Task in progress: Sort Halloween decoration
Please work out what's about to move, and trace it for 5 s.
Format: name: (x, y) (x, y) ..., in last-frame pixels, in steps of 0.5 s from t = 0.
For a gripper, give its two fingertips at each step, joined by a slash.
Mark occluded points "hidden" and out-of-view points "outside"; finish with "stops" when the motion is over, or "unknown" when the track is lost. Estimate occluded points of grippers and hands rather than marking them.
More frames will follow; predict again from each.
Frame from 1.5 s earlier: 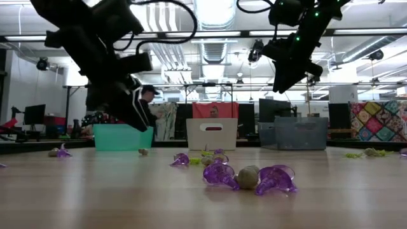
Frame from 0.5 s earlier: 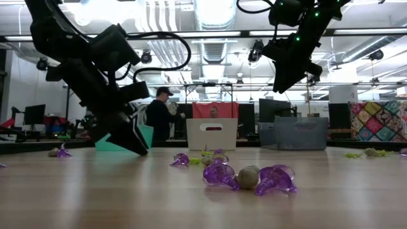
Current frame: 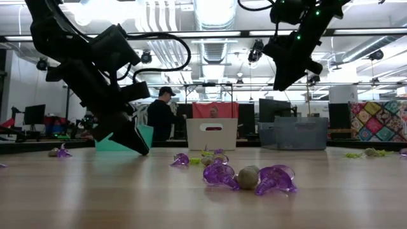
robot's left gripper: (145, 152)/(145, 152) (158, 108)/(158, 108) (191, 72)/(191, 72) (207, 102)/(207, 102) (211, 111)/(211, 111) (216, 126)/(216, 126) (212, 127)/(214, 128) (210, 118)/(214, 118) (218, 79)/(221, 78) (192, 73)/(195, 69) (185, 57)/(186, 50)
robot's right gripper: (275, 88)/(278, 89) (272, 68)/(276, 70) (265, 55)/(268, 58) (271, 46)/(272, 50) (273, 45)/(275, 50) (273, 46)/(275, 50) (274, 46)/(276, 51) (274, 46)/(276, 51) (273, 66)/(276, 70) (300, 97)/(304, 99) (339, 135)/(342, 133)

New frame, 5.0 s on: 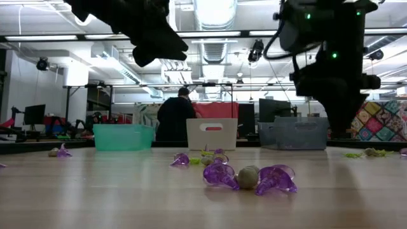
lime green toy spider: (353, 155) (353, 155) (353, 155) (353, 155) (318, 137) (272, 113) (201, 68) (163, 73) (134, 97) hidden hidden
robot's left gripper: (185, 57)/(186, 50) (190, 54)/(191, 47) (190, 55)/(191, 48) (190, 55)/(192, 49) (191, 54)/(192, 48) (184, 22)/(184, 15) (162, 13)/(163, 7) (145, 11)/(146, 8) (138, 8)/(139, 4) (134, 21)/(135, 17) (112, 56)/(114, 50)
robot's right gripper: (339, 135)/(342, 133) (345, 146)/(349, 144) (337, 149)/(343, 146) (343, 158)/(345, 157) (334, 148)/(334, 148) (262, 105)/(262, 105) (199, 63)/(199, 63) (161, 67)/(161, 67) (134, 90)/(134, 90) (125, 101)/(129, 103) (152, 91)/(155, 93)

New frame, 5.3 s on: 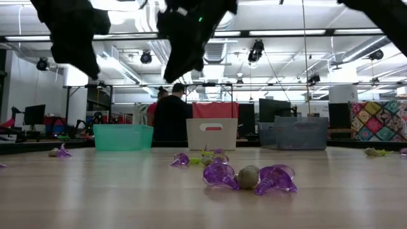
translucent purple spinning top: (63, 153) (63, 153) (63, 153) (63, 153) (62, 153) (62, 153) (62, 153) (62, 153) (62, 153) (69, 151) (90, 141)
robot's left gripper: (94, 79)/(96, 75) (71, 101)/(64, 100) (62, 130)/(54, 133) (65, 145)/(57, 150) (65, 152)/(57, 157) (70, 153)/(70, 153) (69, 129)/(69, 129) (67, 137)/(58, 141) (64, 150)/(55, 156) (66, 153)/(65, 154) (89, 142)/(89, 142)
robot's right gripper: (169, 75)/(171, 77) (211, 57)/(210, 60) (230, 51)/(229, 54) (235, 63)/(233, 66) stops

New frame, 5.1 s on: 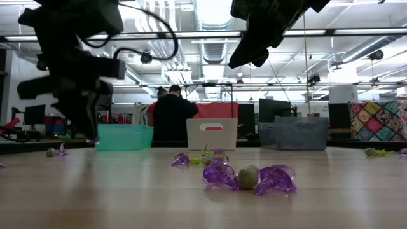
translucent purple spinning top: (93, 139) (133, 91) (164, 65) (177, 70) (181, 71) (184, 72) (185, 74) (201, 85) (253, 108) hidden hidden
robot's left gripper: (93, 137)/(93, 137) (136, 87)/(136, 87) (165, 62)/(165, 62) (179, 66)/(179, 66) (182, 70)/(182, 70) (183, 72)/(183, 72) (182, 73)/(183, 72) (180, 77)/(180, 74) (177, 81)/(177, 77) stops
robot's right gripper: (233, 61)/(232, 64) (213, 63)/(212, 66) (183, 65)/(183, 67) (187, 70)/(185, 73) (186, 69)/(185, 72) (186, 70)/(186, 71) (188, 71)/(187, 71) (196, 77)/(195, 78) (266, 101)/(266, 101) (280, 120)/(280, 120) (279, 127)/(281, 126)

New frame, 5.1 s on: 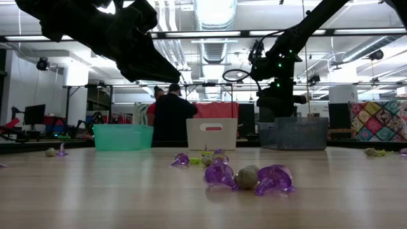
small beige toy skull: (50, 153) (50, 153) (50, 153) (50, 153) (50, 153) (50, 153) (51, 153) (52, 153) (53, 153) (60, 153) (63, 153)
robot's left gripper: (178, 80)/(179, 77) (165, 98)/(167, 95) (81, 113)/(85, 114) (61, 126)/(65, 129) (48, 139)/(54, 143) (48, 145)/(56, 150) (48, 151)/(56, 155) (51, 152)/(56, 155) (50, 153)/(54, 155) (61, 146)/(64, 148) (63, 145)/(71, 148)
robot's right gripper: (278, 126)/(281, 126) (275, 108)/(279, 108) (262, 82)/(264, 83) (259, 79)/(261, 79) stops

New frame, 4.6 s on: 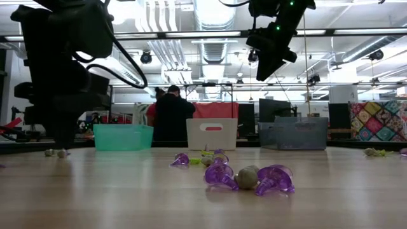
robot's left gripper: (63, 145)/(67, 147) (61, 147)/(69, 150) (62, 156)/(65, 158) (73, 144)/(74, 144) (128, 95)/(128, 95) (189, 71)/(189, 71) (205, 102)/(205, 102) (206, 118)/(206, 118) (210, 85)/(210, 85) (194, 43)/(194, 43) (187, 24)/(187, 24)
robot's right gripper: (258, 79)/(260, 80) (257, 79)/(260, 79) (257, 78)/(260, 79) (259, 79)/(262, 80) (262, 62)/(264, 63) (267, 54)/(268, 56) (269, 63)/(270, 64) (269, 64)/(271, 65) (284, 81)/(286, 82) (318, 99)/(321, 101) (362, 119)/(367, 118)

